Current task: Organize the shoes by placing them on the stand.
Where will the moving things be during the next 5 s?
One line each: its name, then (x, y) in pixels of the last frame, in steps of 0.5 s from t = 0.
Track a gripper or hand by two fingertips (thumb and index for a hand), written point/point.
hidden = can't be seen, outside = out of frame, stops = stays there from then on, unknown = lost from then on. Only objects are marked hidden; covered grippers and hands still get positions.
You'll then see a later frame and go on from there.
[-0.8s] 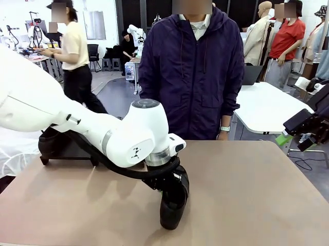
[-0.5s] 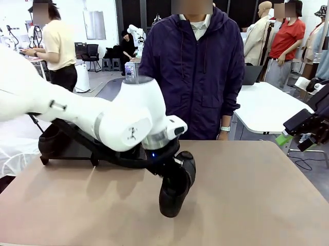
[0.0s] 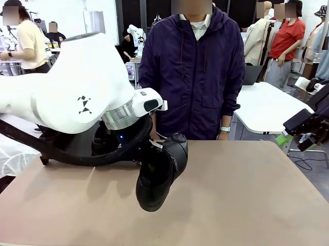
black leather shoe: (162, 172) (171, 177) (160, 166) (125, 136) (100, 138) (88, 137) (73, 127) (70, 125) (70, 125) (73, 124) (76, 123)
robot's left gripper: (155, 169)/(153, 169) (162, 175)/(160, 174) (155, 167)/(154, 166) (114, 134)/(113, 133) (94, 140)/(92, 140) (82, 137)/(81, 137) (67, 126)/(66, 127) (63, 128)/(61, 128) (63, 129)/(62, 129) (64, 126)/(63, 126) (70, 126)/(69, 126)

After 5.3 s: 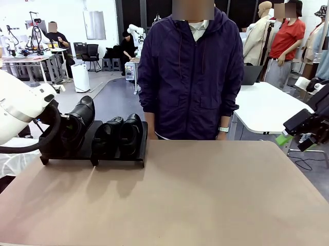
black leather shoe: (78, 124) (79, 125) (79, 127) (80, 134) stops
hand on the left: (158, 143)/(154, 151) (158, 143)/(154, 151) (158, 143)/(154, 151) (158, 143)/(154, 151) (158, 143)/(154, 151) (158, 143)/(154, 151) (158, 143)/(154, 151) (158, 143)/(154, 151) (157, 143)/(153, 150) (159, 140)/(155, 147) (163, 133)/(158, 138)
robot's left gripper: (71, 127)/(70, 127) (72, 130)/(71, 130) (73, 133)/(71, 133) (77, 130)/(69, 131) (80, 123)/(65, 124) (80, 118)/(65, 120) (43, 124)/(27, 127) (43, 156)/(27, 156) (44, 154)/(28, 154) stops

